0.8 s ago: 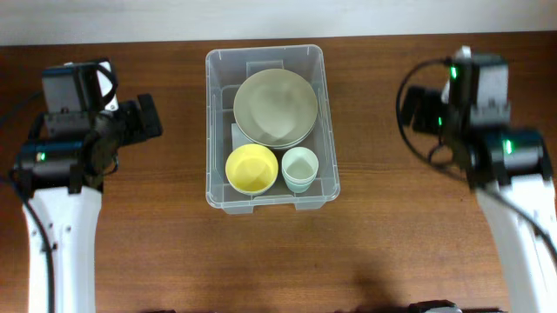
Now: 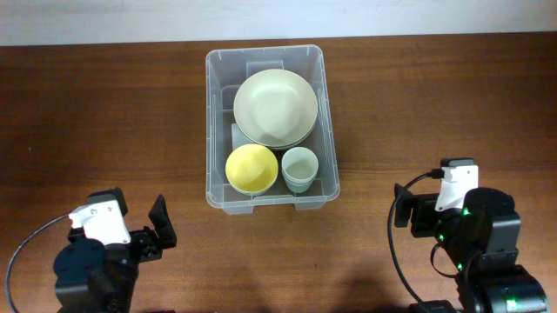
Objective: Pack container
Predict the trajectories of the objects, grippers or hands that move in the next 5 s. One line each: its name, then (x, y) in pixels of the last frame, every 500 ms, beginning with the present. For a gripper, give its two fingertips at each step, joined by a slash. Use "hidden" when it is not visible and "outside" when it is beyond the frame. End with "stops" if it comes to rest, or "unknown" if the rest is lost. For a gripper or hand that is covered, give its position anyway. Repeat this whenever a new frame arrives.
robot's left gripper: (108, 208)/(161, 197) (108, 208)/(162, 197) (108, 208)/(162, 198) (108, 209)/(162, 198) (108, 209)/(162, 198) (108, 209)/(162, 198) (108, 209)/(162, 198) (108, 209)/(162, 198) (108, 209)/(162, 198) (124, 221)/(172, 211) (139, 196)/(188, 198)
robot's right gripper: (396, 186)/(445, 183) (387, 187)/(433, 182) (379, 194)/(423, 189) (382, 206)/(427, 201) (391, 211)/(438, 206) (404, 182)/(455, 179) (390, 192)/(437, 188) stops

